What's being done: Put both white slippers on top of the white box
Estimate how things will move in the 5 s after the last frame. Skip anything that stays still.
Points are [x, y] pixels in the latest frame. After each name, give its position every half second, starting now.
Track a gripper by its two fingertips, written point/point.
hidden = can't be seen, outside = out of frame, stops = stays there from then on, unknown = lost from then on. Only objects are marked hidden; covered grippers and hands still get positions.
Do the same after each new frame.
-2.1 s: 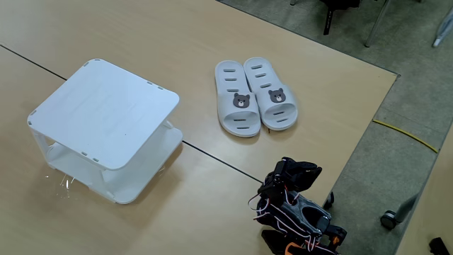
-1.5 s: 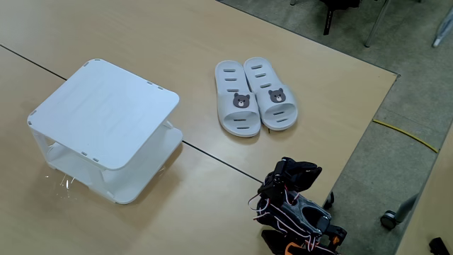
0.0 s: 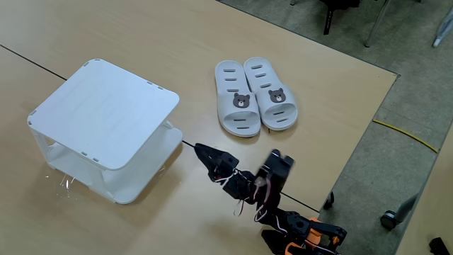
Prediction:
white slipper with bear face: [237, 98] [237, 98] [237, 98] [237, 98] [237, 98] [236, 97] [237, 61] [221, 34] [174, 59] [116, 101] [83, 126]
black robot gripper: [196, 144]/[195, 147] [236, 137]/[235, 141] [235, 118]/[234, 124] [240, 105]/[237, 118] [240, 96]/[238, 111] [238, 91]/[237, 102] [241, 51]/[240, 61] [229, 27]/[229, 38] [185, 50]/[188, 60] [128, 85]/[135, 95] [94, 107]/[102, 118]

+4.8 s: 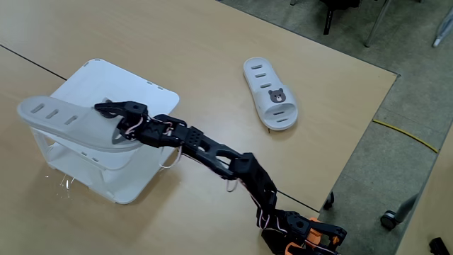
black robot gripper: [94, 106]/[103, 115] [93, 107]/[102, 121] [91, 108]/[101, 127] [94, 108]/[108, 132] [126, 112]/[133, 139] [170, 100]/[169, 107] [194, 127]/[192, 131] [262, 132]/[261, 137] [278, 119]/[276, 128] [279, 104]/[276, 117] [279, 89]/[275, 107]

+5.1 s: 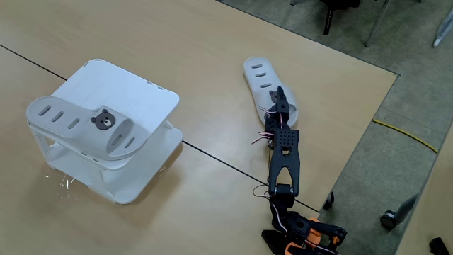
white slipper with bear face: [270, 94] [269, 91] [270, 65] [242, 57] [193, 72] [145, 86] [121, 85] [116, 90] [118, 95] stops
black robot gripper: [279, 86]/[275, 105] [271, 85]/[270, 98] [270, 58]/[269, 68] [244, 47]/[244, 58] [199, 60]/[202, 70] [154, 73]/[160, 82] [130, 72]/[136, 81] [122, 71]/[128, 88] [133, 67]/[137, 85] [150, 61]/[151, 73] [167, 54]/[165, 61]

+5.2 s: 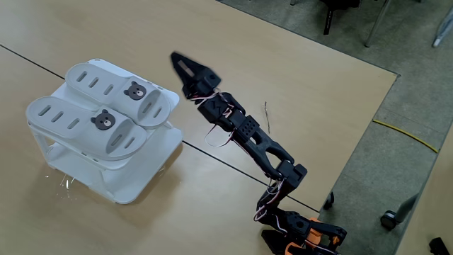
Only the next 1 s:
black robot gripper: [174, 52]/[171, 56] [222, 92]/[216, 94] [269, 132]/[262, 131]

